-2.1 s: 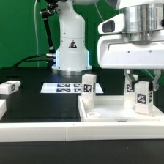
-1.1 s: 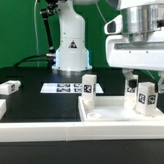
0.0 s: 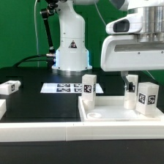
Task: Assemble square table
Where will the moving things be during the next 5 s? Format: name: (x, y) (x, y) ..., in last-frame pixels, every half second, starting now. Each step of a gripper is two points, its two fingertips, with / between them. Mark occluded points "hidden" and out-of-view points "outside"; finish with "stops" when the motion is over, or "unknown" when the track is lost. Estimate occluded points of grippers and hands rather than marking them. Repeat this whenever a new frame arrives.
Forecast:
gripper: (134, 91)/outside (134, 92)/(161, 90) (141, 92)/(154, 91) (140, 92)/(154, 91) (142, 92)/(155, 93) (145, 92)/(154, 93) (138, 91)/(163, 93) (136, 92)/outside (136, 92)/outside (137, 93)/(163, 90) (142, 92)/(157, 91)

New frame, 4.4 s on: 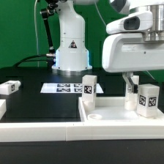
gripper: (137, 93)/outside (139, 93)/(160, 90) (143, 92)/(156, 91) (142, 92)/(156, 92) (142, 91)/(153, 93) (143, 91)/(153, 93) (135, 93)/(163, 94) (134, 93)/outside (136, 93)/outside (139, 94)/(162, 93) (143, 93)/(157, 93)

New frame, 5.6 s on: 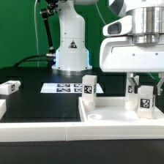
gripper: (141, 93)/(155, 94) (142, 93)/(154, 94) (144, 93)/(153, 94) (140, 92)/(160, 95) (138, 92)/outside (137, 94)/outside (136, 94)/outside (137, 95)/(160, 93) (142, 94)/(155, 93) (140, 94)/(154, 94) (141, 93)/(153, 94)

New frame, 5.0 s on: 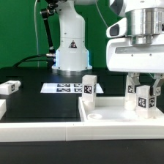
white table leg: (146, 102) (146, 102) (147, 102) (147, 102) (147, 102) (147, 102) (146, 102) (146, 102) (141, 102) (134, 102) (131, 102)
white square tabletop: (118, 111) (118, 111) (117, 111) (117, 111) (117, 111) (117, 111) (117, 111) (117, 111) (114, 111) (109, 110) (107, 110)
gripper: (141, 93)/(153, 94) (144, 93)/(152, 95) (137, 92)/(161, 95) (135, 92)/outside (137, 94)/outside (136, 95)/(163, 92) (138, 95)/(155, 93) (140, 95)/(153, 94) (137, 94)/(151, 95) (127, 94)/(140, 96) (120, 86)/(149, 88)

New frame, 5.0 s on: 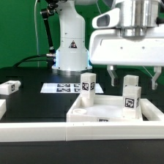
gripper: (120, 86)/(149, 88) (108, 73)/(138, 74) (105, 74)/(135, 75) (79, 72)/(108, 73) (65, 72)/(93, 74) (27, 74)/(53, 76) (24, 73)/(48, 75) (24, 76)/(46, 78) (14, 75)/(35, 77) (6, 76)/(26, 77) (0, 77)/(20, 78)

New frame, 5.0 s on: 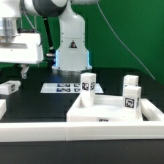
white table leg: (9, 87) (9, 87) (9, 87) (9, 87) (9, 87) (9, 87) (9, 87) (10, 87) (17, 80) (18, 80) (31, 76)
gripper: (0, 77)/(20, 78) (6, 79)/(25, 79) outside/(18, 81) outside/(15, 84) outside/(11, 85) outside/(10, 88) outside/(14, 90) (2, 90)/(10, 90) (9, 81)/(17, 82) (10, 80)/(19, 81) (24, 74)/(33, 76)

